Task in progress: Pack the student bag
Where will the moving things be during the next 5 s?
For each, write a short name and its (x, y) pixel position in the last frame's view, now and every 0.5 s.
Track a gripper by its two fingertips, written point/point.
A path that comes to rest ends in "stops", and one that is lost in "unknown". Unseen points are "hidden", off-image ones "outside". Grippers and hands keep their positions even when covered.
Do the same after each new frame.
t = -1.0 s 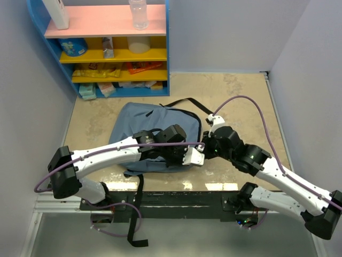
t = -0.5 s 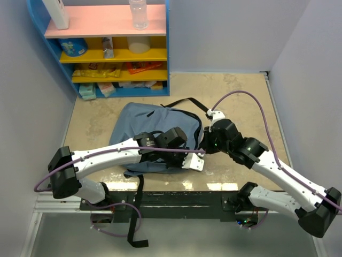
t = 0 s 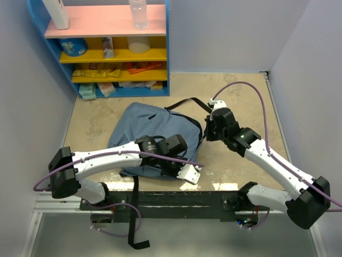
blue-grey backpack: (155, 141) (155, 142) (156, 142) (156, 143) (156, 143) (155, 145) (154, 147) (153, 149) (152, 145) (153, 136) (159, 127)
robot's left gripper: (178, 177)/(178, 177) (168, 184)/(167, 186) (190, 152)/(184, 173) (200, 148)/(203, 168) (199, 156)/(199, 156) (198, 164)/(198, 164) (196, 170)/(196, 170) (194, 176)/(194, 176) (194, 173)/(194, 173) (198, 148)/(198, 148) (197, 106)/(197, 127)
robot's right gripper: (206, 131)/(206, 131) (207, 125)/(207, 125) (209, 126)/(209, 126) (209, 129)/(209, 129) (209, 130)/(209, 130) (203, 130)/(203, 130) (197, 128)/(197, 128) (192, 119)/(192, 119) (178, 104)/(178, 104) (169, 90)/(169, 90) (170, 72)/(181, 71)

